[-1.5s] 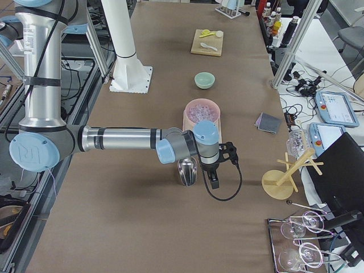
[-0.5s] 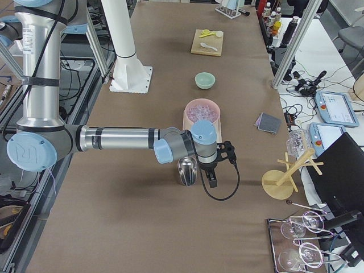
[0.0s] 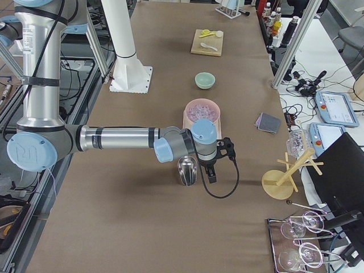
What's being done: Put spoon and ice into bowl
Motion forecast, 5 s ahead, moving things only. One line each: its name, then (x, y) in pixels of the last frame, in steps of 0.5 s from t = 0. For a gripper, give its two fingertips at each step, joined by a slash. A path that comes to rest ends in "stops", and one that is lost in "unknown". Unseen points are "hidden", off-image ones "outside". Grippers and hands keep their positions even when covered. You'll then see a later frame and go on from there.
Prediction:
right gripper: (213, 183)/(212, 180) (215, 178)/(214, 176) (217, 173)/(216, 171) (221, 165)/(219, 162) (225, 145)/(224, 143) (218, 131)/(217, 128) (211, 116)/(210, 114) (207, 110)/(207, 108) (207, 114)/(207, 111) stops
left gripper: outside outside outside outside (208, 8)/(210, 8) (211, 19)/(212, 19) (213, 30)/(215, 30) (214, 36)/(216, 36) stops

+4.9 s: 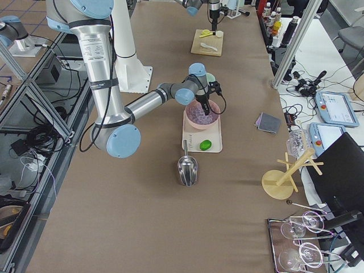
white spoon: (209, 47) (209, 47) (209, 47) (209, 47) (209, 47) (209, 47) (209, 47) (209, 47) (209, 51) (210, 61) hidden
clear ice cube: (207, 114) (207, 107) (207, 101) (206, 92) (204, 82) (203, 79) (203, 80) (202, 81) hidden hidden hidden
right gripper: (207, 115)/(207, 114) (207, 108)/(207, 107) (207, 101)/(206, 100) (206, 93)/(205, 91) (204, 82)/(204, 81) (203, 79)/(203, 77) (203, 79)/(202, 77) (203, 81)/(202, 79) (205, 90)/(204, 87) (211, 102)/(210, 99) (213, 108)/(212, 105)
left gripper: (213, 35)/(215, 35) (212, 35)/(214, 35) (212, 35)/(213, 35) (210, 37)/(212, 37) (208, 43)/(209, 43) (205, 47)/(207, 47) (205, 47)/(208, 47) (207, 48)/(209, 48) (210, 53)/(213, 53) (209, 61)/(211, 61) (211, 62)/(214, 62)

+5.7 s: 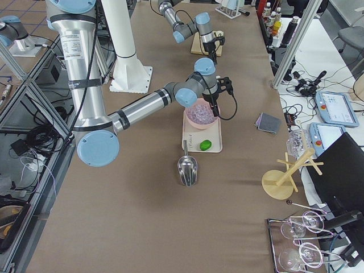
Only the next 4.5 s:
right gripper: (217, 117)/(216, 114) (220, 132)/(219, 130) (226, 159)/(225, 156) (229, 178)/(229, 175) (230, 184)/(230, 181) (230, 191)/(230, 188) stops
left gripper: (215, 64)/(217, 64) (219, 47)/(221, 47) (219, 24)/(221, 24) outside outside outside outside outside outside outside

